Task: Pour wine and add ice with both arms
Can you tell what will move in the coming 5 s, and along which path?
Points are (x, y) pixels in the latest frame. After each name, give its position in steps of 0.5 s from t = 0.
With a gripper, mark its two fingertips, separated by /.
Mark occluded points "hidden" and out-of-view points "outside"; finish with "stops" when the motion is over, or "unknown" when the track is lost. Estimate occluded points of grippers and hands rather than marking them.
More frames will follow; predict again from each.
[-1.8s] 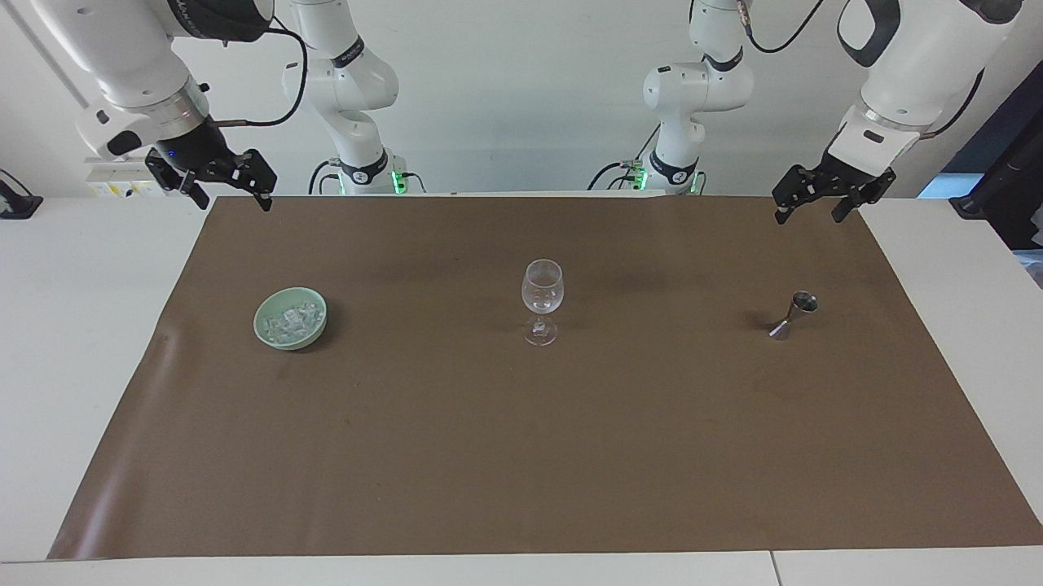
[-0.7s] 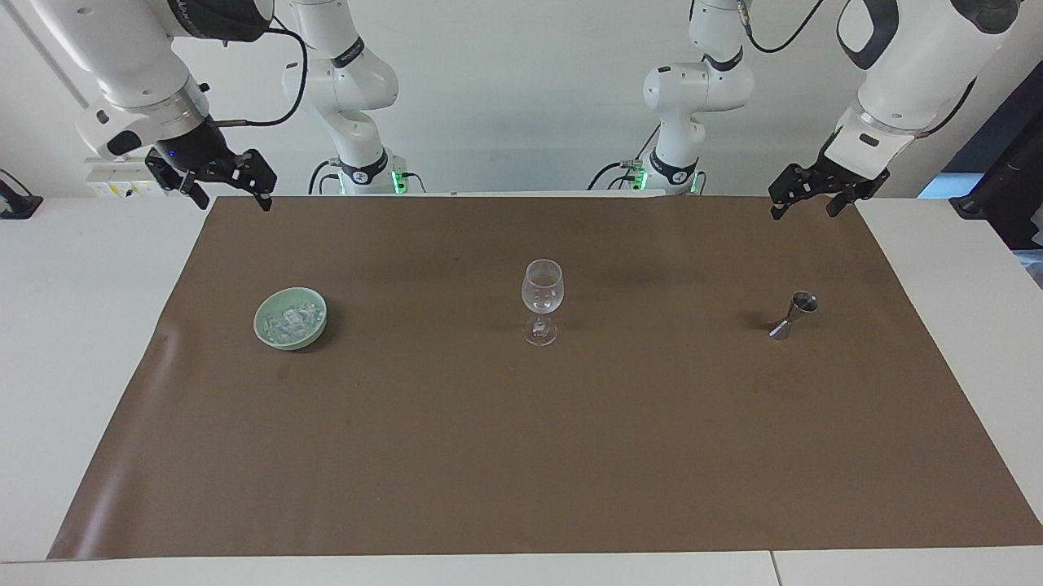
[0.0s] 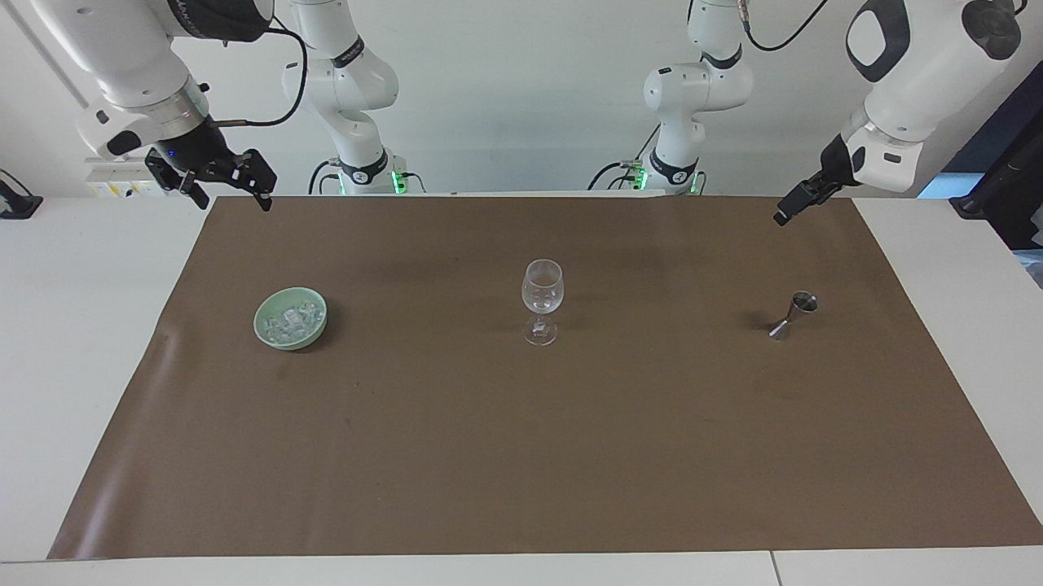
metal jigger: (792, 316) (792, 316) (792, 316) (792, 316) (792, 316) (792, 316) (792, 316) (792, 316) (794, 314) (804, 310) (803, 292)
robot's left gripper: (790, 225)/(827, 204) (808, 262)/(818, 229) (848, 301)/(836, 262) (868, 324)/(842, 286) (842, 324)/(811, 289) (827, 330)/(792, 300) (821, 343)/(784, 312) (823, 343)/(785, 313) (810, 339)/(792, 324) (815, 331)/(806, 324) (809, 313)/(799, 305)

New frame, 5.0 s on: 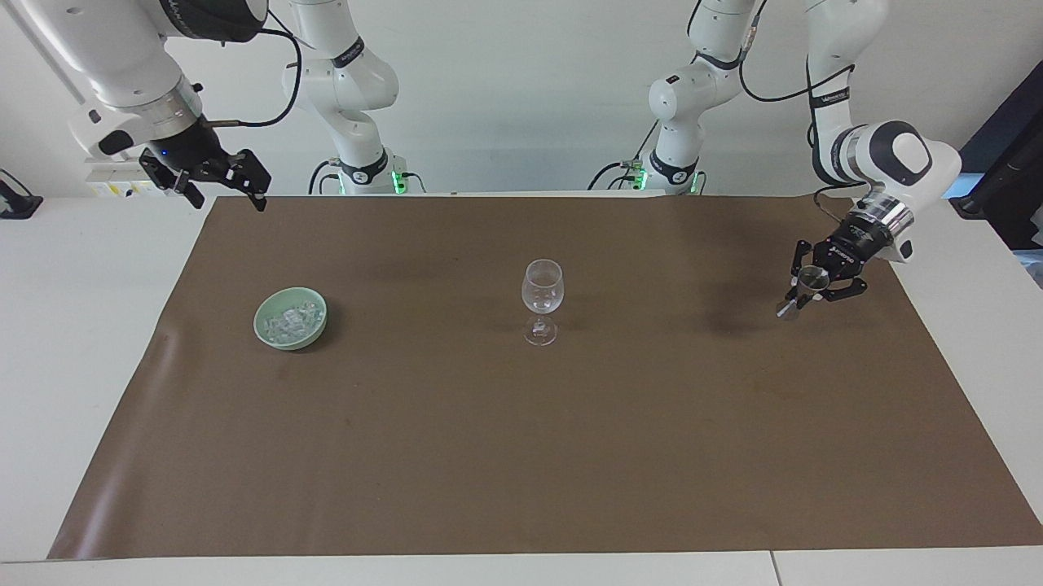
metal jigger: (803, 291) (746, 282) (682, 275) (625, 274) (602, 279) (589, 280) (579, 278) (581, 280) (587, 281) (588, 278) (582, 272)
robot's left gripper: (807, 312)/(797, 304) (754, 296)/(744, 288) (678, 297)/(670, 289) (620, 294)/(613, 287) (601, 299)/(596, 292) (588, 299)/(586, 293) (574, 293)/(575, 287) (579, 295)/(581, 291) (585, 298)/(589, 293) (586, 294)/(590, 290) (583, 288)/(587, 284)

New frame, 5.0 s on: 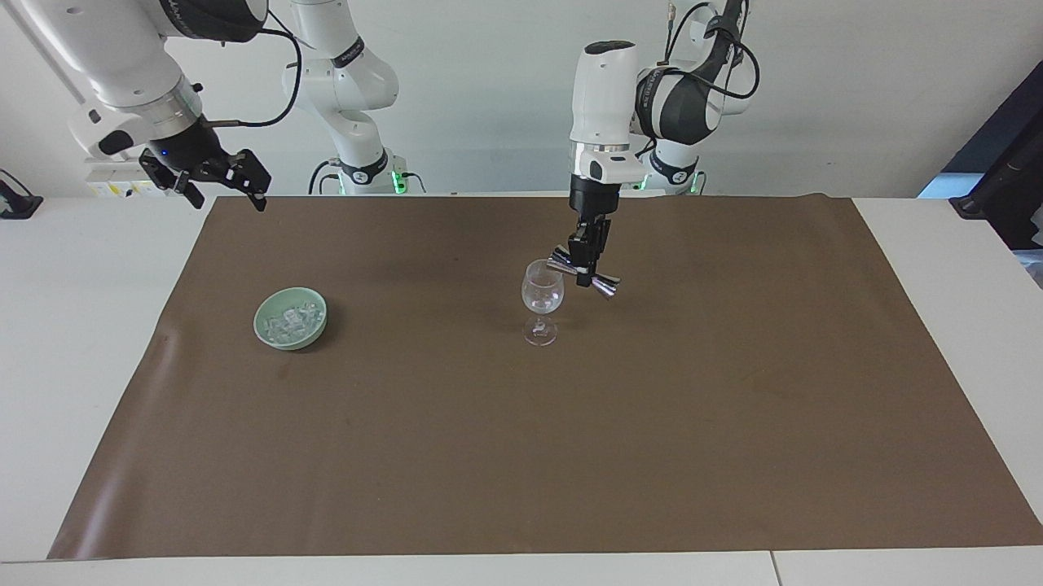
metal jigger: (582, 272) (581, 268) (582, 268) (589, 271) (631, 282) (700, 295) (770, 312) (807, 327) (825, 343) stops
robot's left gripper: (583, 288)/(587, 284) (579, 283)/(583, 279) (583, 285)/(587, 280) (591, 288)/(591, 282) (626, 302)/(623, 294) (706, 317)/(700, 309) (780, 336)/(773, 328) (821, 350)/(811, 343) (841, 367)/(829, 360) (844, 376)/(832, 370) (835, 374)/(823, 368)
robot's right gripper: (202, 203)/(260, 206) (202, 203)/(260, 206) (202, 203)/(260, 206) (202, 203)/(260, 206) (203, 203)/(260, 206) (203, 203)/(260, 206) (203, 204)/(260, 206) (203, 205)/(261, 207) (209, 256)/(267, 247) (250, 301)/(298, 284) (262, 319)/(301, 303)

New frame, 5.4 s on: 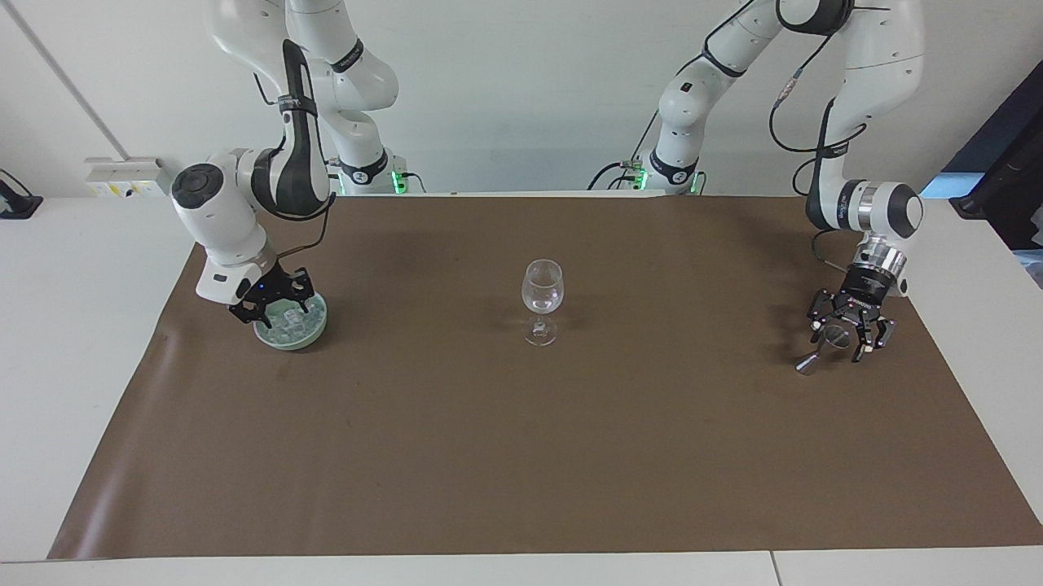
clear ice cube: (292, 316) (292, 316) (292, 316) (292, 316) (288, 313) (294, 306) (359, 279) (453, 251) (530, 246) (547, 262) (546, 267)
robot's left gripper: (869, 371)/(831, 353) (867, 346)/(821, 320) (886, 306)/(861, 275) (867, 307)/(873, 275) (808, 278)/(843, 256) (805, 224)/(854, 212) (796, 197)/(850, 193) (790, 193)/(845, 191) (794, 211)/(849, 209) (795, 208)/(850, 207) (802, 215)/(859, 214)
robot's right gripper: (268, 326)/(302, 313) (273, 327)/(300, 316) (279, 326)/(299, 319) (284, 325)/(294, 321) (280, 320)/(291, 316) (286, 312)/(297, 309) (355, 283)/(367, 280) (446, 245)/(459, 243) (533, 253)/(545, 252) (540, 268)/(552, 267) (540, 273)/(551, 273)

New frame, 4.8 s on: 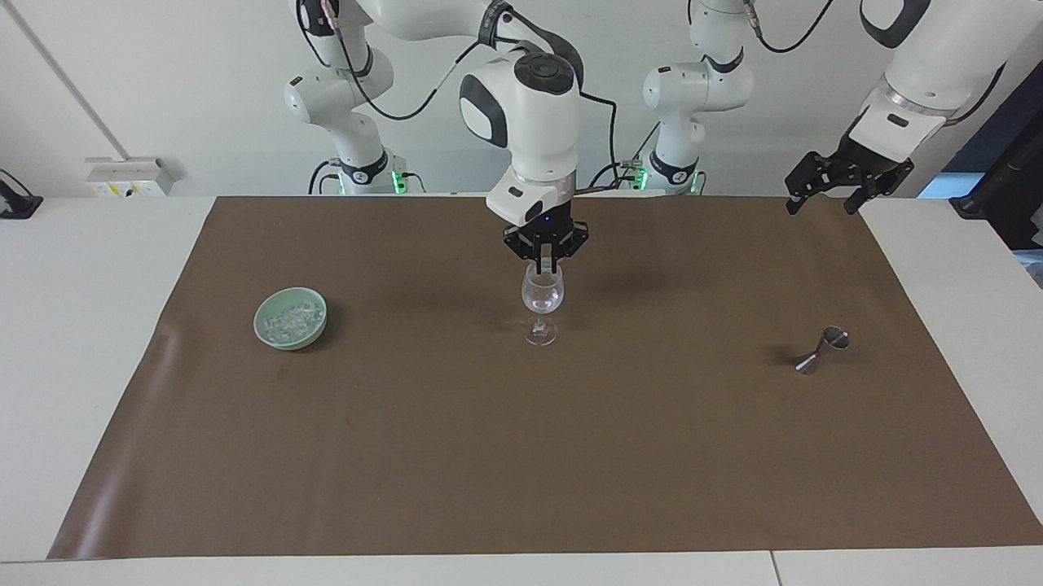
clear ice cube: (546, 267) (546, 267) (545, 274) (543, 300) stops
robot's left gripper: (799, 213)/(856, 212) (802, 223)/(859, 222) (801, 229)/(858, 228) (801, 229)/(858, 228) (799, 229)/(857, 228) (798, 229)/(856, 228) (798, 228)/(855, 228) (797, 229)/(854, 228) (774, 227)/(832, 229) (781, 231)/(840, 233) (802, 232)/(860, 231)
robot's right gripper: (540, 273)/(551, 272) (539, 274)/(551, 273) (536, 273)/(553, 272) (532, 271)/(551, 270) (488, 260)/(534, 261) (384, 242)/(443, 242) (268, 207)/(331, 206) (209, 198)/(271, 200) (210, 196)/(272, 197) (221, 201)/(282, 201) (221, 205)/(282, 205)

